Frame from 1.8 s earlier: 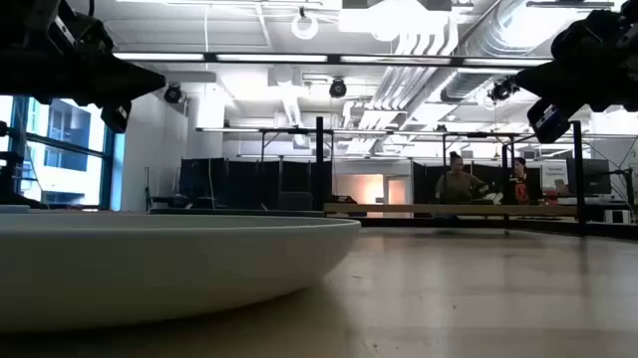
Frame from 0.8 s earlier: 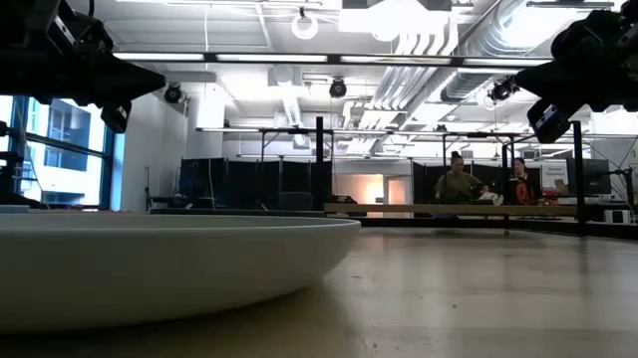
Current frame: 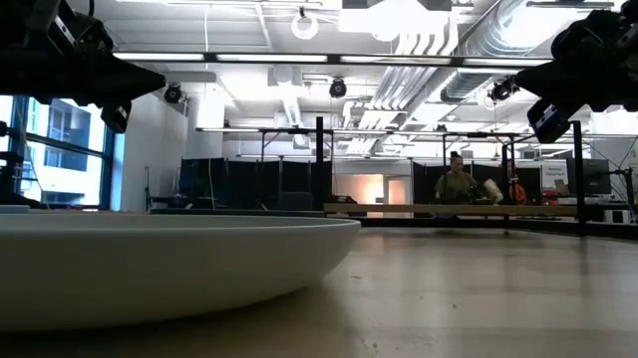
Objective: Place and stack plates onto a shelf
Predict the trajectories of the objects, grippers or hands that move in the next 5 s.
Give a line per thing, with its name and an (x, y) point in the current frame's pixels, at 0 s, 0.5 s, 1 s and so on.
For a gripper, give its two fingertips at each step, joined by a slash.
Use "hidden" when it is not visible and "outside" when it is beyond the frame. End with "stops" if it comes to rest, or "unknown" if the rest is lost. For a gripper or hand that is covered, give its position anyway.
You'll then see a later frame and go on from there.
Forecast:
dark green plate: (238, 221) (238, 221) (238, 221) (238, 221) (238, 221) (238, 221) (239, 221) (243, 221) (274, 204) (376, 167) (424, 155)
robot's right gripper: (517, 82)/(517, 82) (517, 82)/(517, 82) (505, 68)/(505, 68) (473, 23)/(473, 24) (368, 135)/(388, 154) (295, 204)/(326, 219) (316, 221)/(331, 226) (327, 226)/(329, 226) (343, 185)/(343, 185) (416, 135)/(416, 135) (483, 141)/(483, 141)

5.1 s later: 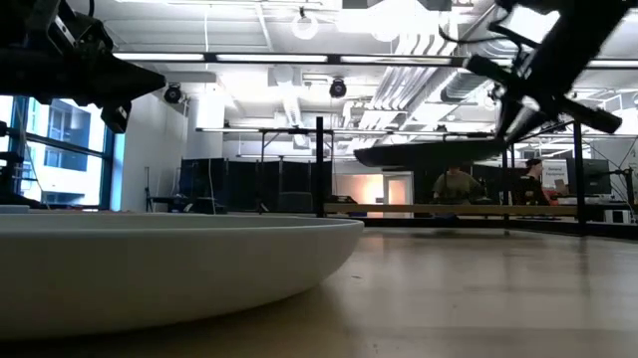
dark green plate: (430, 154) (411, 173) (398, 191) (395, 192) (394, 192) (394, 192) (394, 192) (395, 192) (403, 192) (425, 193) (429, 193)
robot's right gripper: (493, 153)/(493, 153) (467, 173)/(467, 173) (450, 188)/(450, 188) (445, 186)/(447, 188) (454, 174)/(466, 180) (417, 149)/(418, 150) (415, 184)/(415, 184) (430, 188)/(430, 188) (452, 194)/(452, 194) (486, 184)/(486, 184) (479, 174)/(479, 174)

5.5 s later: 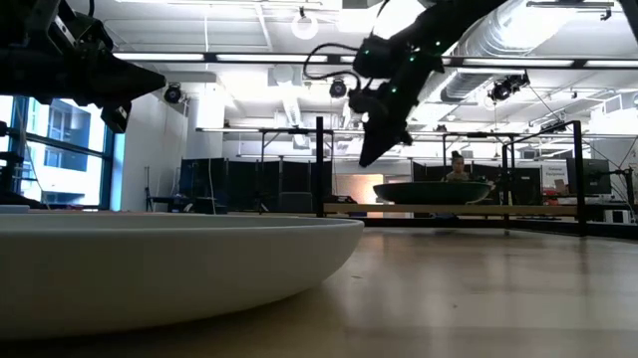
dark green plate: (433, 193) (445, 193) (458, 194) (469, 194) (475, 194) (475, 194) (475, 194) (475, 194) (485, 194) (489, 194) (492, 194)
robot's right gripper: (364, 166)/(364, 166) (369, 189)/(369, 189) (386, 193)/(386, 193) (415, 188)/(415, 188) (412, 173)/(412, 173) (405, 183)/(405, 183) (411, 187)/(411, 187) (408, 192)/(408, 192) (420, 194)/(420, 194) (427, 193)/(427, 193) (407, 144)/(407, 144)

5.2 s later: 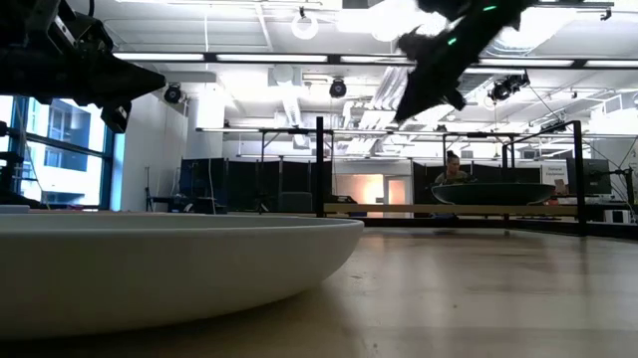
pink plate: (82, 220) (82, 220) (82, 220) (82, 220) (82, 220) (82, 220) (82, 220) (83, 215) (89, 189) (95, 164) (185, 76)
robot's left gripper: (166, 82)/(166, 82) (166, 82)/(166, 82) (166, 78)/(166, 78) (164, 25)/(164, 25) (190, 3)/outside (104, 145)/(120, 129) (85, 185)/(107, 175) (83, 218)/(101, 217) (92, 229)/(94, 230) (127, 148)/(127, 148) (188, 19)/(188, 19)
robot's right gripper: (396, 120)/(396, 120) (393, 3)/(393, 3) outside (392, 2)/(392, 2) (392, 2)/(392, 2) outside outside (393, 7)/(393, 7) (393, 12)/(393, 12) (393, 14)/(393, 14) outside

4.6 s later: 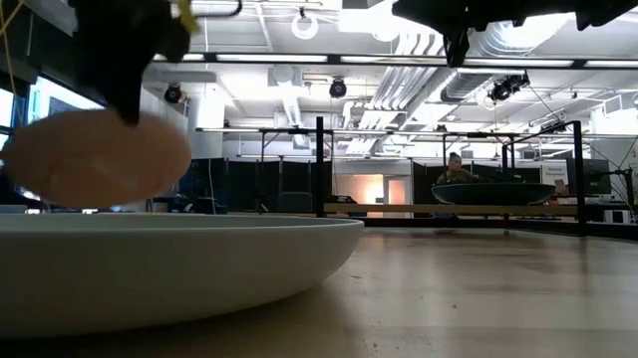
pink plate: (97, 159) (210, 61) (306, 34) (344, 62) (356, 63) (354, 65) (351, 67) (350, 68) (349, 69) (352, 65) (356, 54)
robot's left gripper: (137, 121)/(137, 121) outside (305, 21)/(305, 21) (341, 52)/(341, 52) (346, 54)/(346, 54) (346, 56)/(346, 56) (346, 58)/(346, 58) (348, 57)/(348, 57) (350, 55)/(350, 56) (350, 40)/(349, 42) (346, 24)/(346, 26)
robot's right gripper: (392, 11)/(392, 11) outside outside (443, 47)/(453, 56) (403, 38)/(416, 66) (394, 41)/(404, 69) (398, 52)/(402, 63) (398, 53)/(401, 62) stops

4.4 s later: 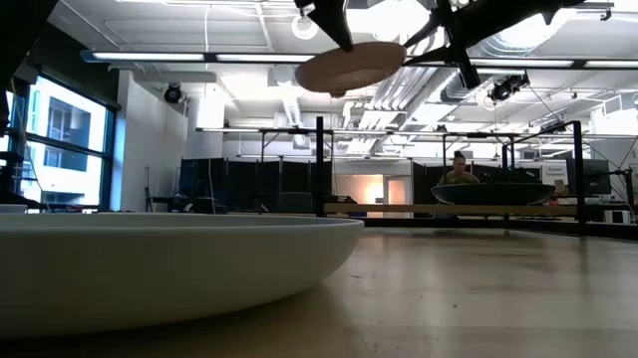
pink plate: (351, 67) (355, 56) (360, 46) (387, 101) (406, 148) (379, 177) (370, 192) stops
robot's left gripper: (348, 47)/(347, 50) (349, 26)/(349, 28) (307, 8)/(309, 6) outside outside outside outside outside (243, 11)/(244, 1) (232, 29)/(234, 19) (153, 151)/(164, 151)
robot's right gripper: (398, 54)/(401, 62) (399, 56)/(401, 61) (402, 62)/(402, 62) (423, 97)/(424, 97) (436, 127)/(436, 127) (406, 161)/(406, 161) (416, 172)/(416, 172) (409, 98)/(409, 98) (393, 16)/(393, 16) (394, 10)/(394, 11) (383, 23)/(389, 38)

